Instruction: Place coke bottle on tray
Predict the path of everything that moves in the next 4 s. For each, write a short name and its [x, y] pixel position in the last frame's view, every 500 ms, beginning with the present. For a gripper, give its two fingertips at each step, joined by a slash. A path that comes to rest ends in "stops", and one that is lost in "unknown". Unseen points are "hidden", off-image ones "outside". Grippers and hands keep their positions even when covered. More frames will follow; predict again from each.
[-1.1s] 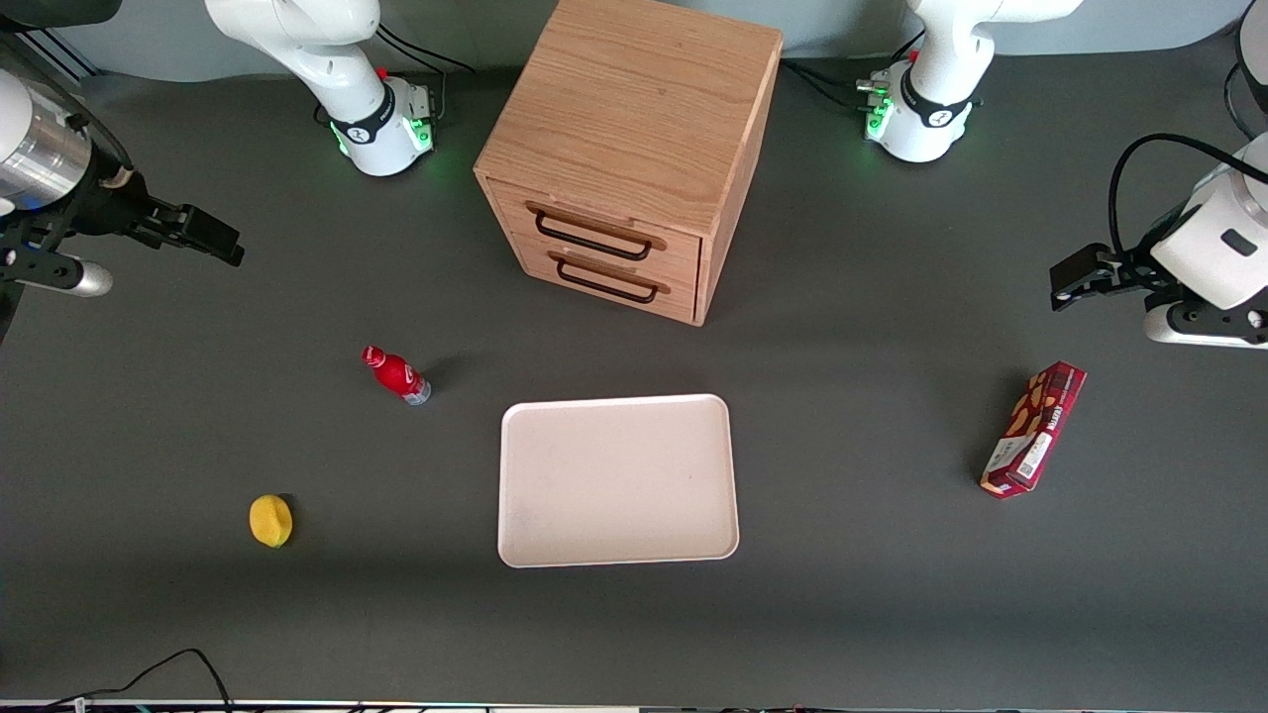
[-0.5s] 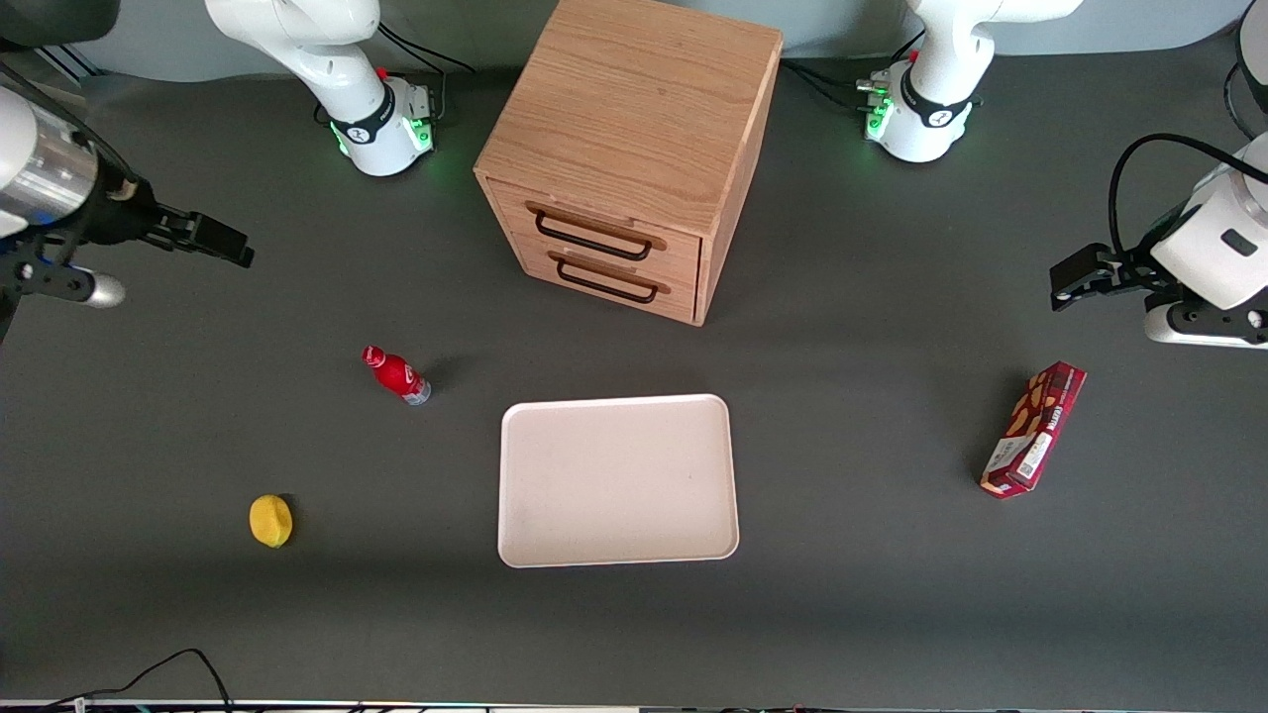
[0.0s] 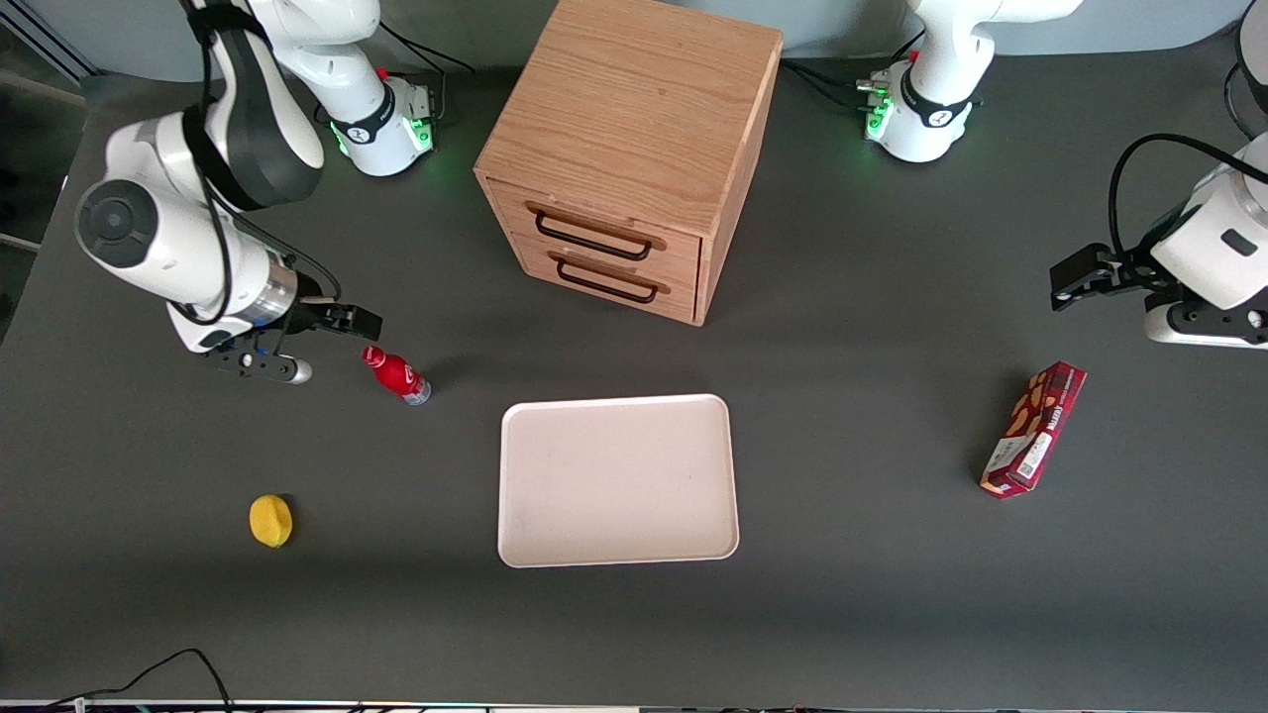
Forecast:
red coke bottle: [398, 376] [398, 376] [398, 376] [385, 371] [353, 361] [417, 407] [479, 467] [515, 503] [515, 505]
gripper: [317, 324]/[375, 334] [341, 346]/[390, 354] [361, 362]/[386, 366] [361, 361]/[378, 364] [287, 335]/[309, 339] [392, 404]/[412, 415] [483, 470]/[498, 483] [486, 490]/[505, 508] [394, 432]/[452, 465]

